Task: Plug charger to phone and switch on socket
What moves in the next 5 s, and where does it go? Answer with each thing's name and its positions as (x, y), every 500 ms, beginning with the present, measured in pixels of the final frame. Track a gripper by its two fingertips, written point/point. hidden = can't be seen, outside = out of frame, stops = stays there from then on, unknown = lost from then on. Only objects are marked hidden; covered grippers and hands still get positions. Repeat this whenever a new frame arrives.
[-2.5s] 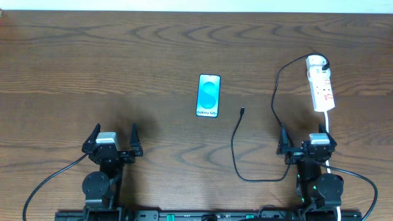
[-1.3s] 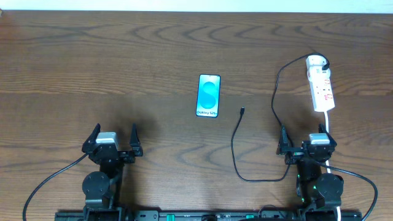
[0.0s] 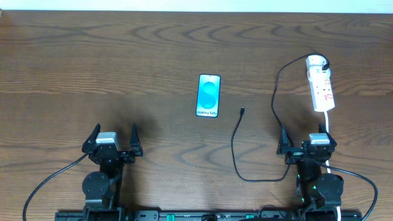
robot's left gripper: (101, 126)/(134, 125) (101, 126)/(134, 125) (101, 126)/(134, 125) (101, 126)/(134, 125) (103, 125)/(135, 124) (106, 124)/(137, 123) (108, 126)/(138, 125) (116, 125)/(145, 126) (120, 114)/(150, 110) (138, 111)/(168, 106) (143, 100)/(178, 102)

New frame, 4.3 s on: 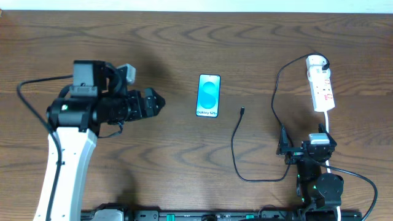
robot's left gripper: (136, 106)/(163, 101) (135, 105)/(170, 103) (160, 86)/(193, 87) (167, 108)/(199, 106) (180, 77)/(212, 74) (191, 86)/(219, 84) (196, 83)/(223, 83) (197, 86)/(224, 86) (197, 88)/(223, 89) (197, 87)/(224, 88) (196, 92)/(222, 93)

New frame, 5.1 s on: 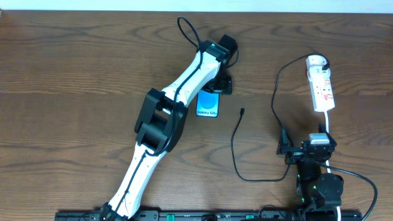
smartphone with blue screen: (208, 96) (208, 96) (208, 96) (208, 96) (209, 96) (207, 100) (209, 105) (208, 104) (205, 99) stops
robot's left gripper: (196, 92)/(222, 93) (196, 93)/(222, 95) (196, 93)/(221, 97) (197, 94)/(220, 97) (199, 94)/(219, 97) (198, 96)/(219, 99) (200, 104)/(221, 106) (200, 104)/(220, 106) (194, 95)/(219, 99) (194, 96)/(219, 100) (195, 98)/(218, 101)

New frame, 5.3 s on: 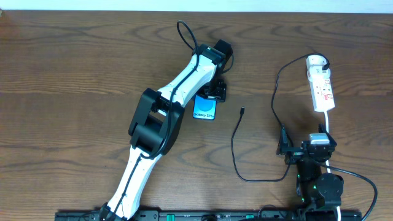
smartphone with blue screen: (206, 98) (206, 98) (215, 96) (224, 93) (229, 88) (218, 71) (208, 66) stops
robot's left gripper: (196, 98)/(217, 101) (196, 98)/(216, 101) (199, 105)/(219, 106) (213, 104)/(232, 98) (226, 95)/(239, 80) (214, 79)/(220, 58) (204, 74)/(209, 51) stops
robot's right gripper: (284, 126)/(318, 124) (284, 126)/(318, 124) (284, 126)/(318, 124) (284, 126)/(318, 124) (284, 126)/(318, 124) (284, 126)/(318, 124) (284, 126)/(318, 124) (278, 127)/(312, 123) (258, 145)/(281, 123) (285, 134)/(318, 107) (253, 120)/(263, 90)

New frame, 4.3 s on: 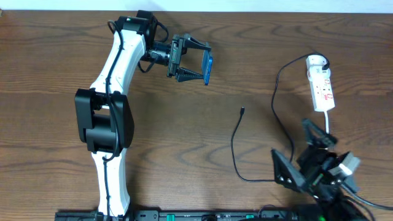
smartphone with blue screen: (208, 66) (208, 66) (208, 66) (208, 66) hidden hidden hidden hidden hidden (209, 63) (224, 64)
robot's right gripper: (273, 151)/(299, 121) (262, 119)/(285, 87) (237, 108)/(254, 94) (200, 78)/(235, 72) (199, 68)/(226, 67) (203, 66)/(223, 67) (206, 65)/(217, 66) (208, 65)/(212, 66) (209, 65)/(209, 65) (208, 60)/(208, 60) (229, 60)/(229, 60)

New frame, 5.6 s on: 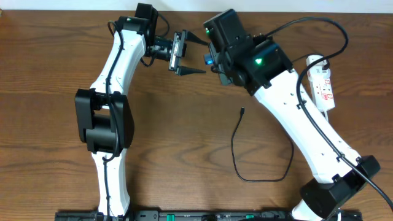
smartphone with blue screen: (222, 60) (218, 60) (216, 60) (216, 59) (217, 59) (216, 59) (212, 64) (201, 68) (192, 77) stops
robot's left gripper: (205, 70)/(210, 46) (207, 64)/(209, 50) (207, 62)/(209, 51) (208, 59)/(208, 55) (208, 58)/(208, 56) (208, 58)/(208, 57) (203, 60)/(203, 59) (195, 63)/(196, 63) (187, 74)/(188, 74) stops
robot's right gripper: (222, 56)/(222, 56) (216, 58)/(216, 58) (214, 58)/(214, 58) (214, 57)/(214, 57) (212, 55)/(212, 60) (209, 49)/(213, 66) (231, 36)/(251, 65) (256, 73)/(287, 87) (242, 106)/(261, 114) (239, 113)/(250, 119) (238, 110)/(249, 115)

